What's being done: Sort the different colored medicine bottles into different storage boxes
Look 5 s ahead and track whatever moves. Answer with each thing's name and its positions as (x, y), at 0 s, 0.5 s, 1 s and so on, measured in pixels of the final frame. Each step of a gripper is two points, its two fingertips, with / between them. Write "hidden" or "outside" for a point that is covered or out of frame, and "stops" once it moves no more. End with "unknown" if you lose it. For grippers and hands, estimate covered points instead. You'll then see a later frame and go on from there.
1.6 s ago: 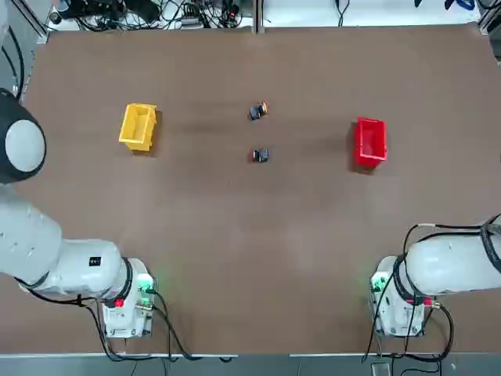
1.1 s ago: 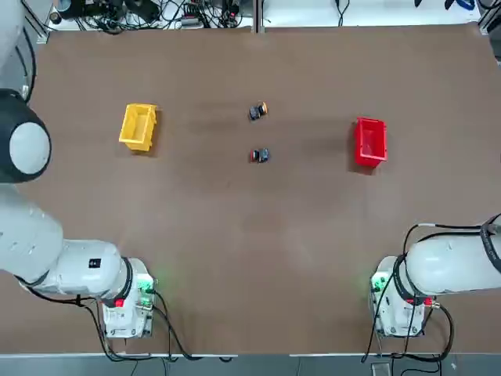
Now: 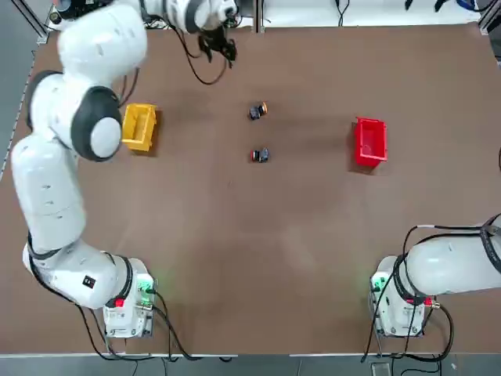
small dark bottle with yellow cap: (258, 111) (258, 111) (258, 111) (258, 111) (257, 112) (254, 109) (234, 99) (190, 90) (169, 101) (153, 116) (141, 129)
left gripper: (210, 62)/(231, 68) (229, 87)/(247, 93) (248, 111)/(262, 117) (251, 114)/(261, 117) (252, 114)/(261, 117) (250, 109)/(259, 111) (230, 99)/(240, 102) (185, 88)/(195, 91) (160, 94)/(173, 98) (140, 105)/(155, 108) (124, 113)/(142, 117)
right gripper: (406, 10)/(436, 12) (367, 29)/(391, 41) (327, 48)/(347, 70) (328, 48)/(348, 70) (327, 51)/(345, 74) (318, 59)/(336, 82) (303, 71)/(320, 95) (286, 89)/(300, 113) (275, 108)/(286, 130) (265, 128)/(273, 147) (257, 144)/(262, 160)

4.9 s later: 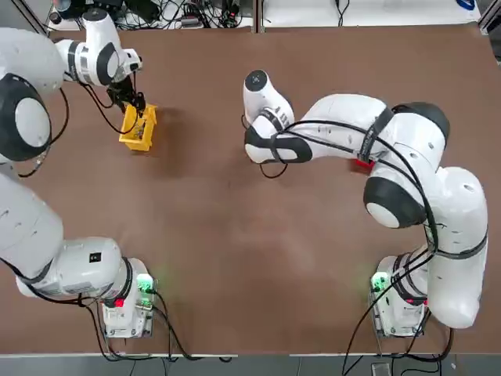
small dark bottle with red cap: hidden hidden hidden hidden (331, 109) (354, 117) (372, 130) (377, 131) (375, 134) stops
right gripper: (257, 143)/(262, 160) (258, 145)/(262, 160) (259, 147)/(263, 159) (260, 149)/(263, 159) (309, 117)/(316, 125) (351, 113)/(359, 119) (367, 127)/(375, 132) (371, 123)/(382, 128) (368, 120)/(384, 124) (376, 94)/(397, 93) (393, 54)/(417, 44)

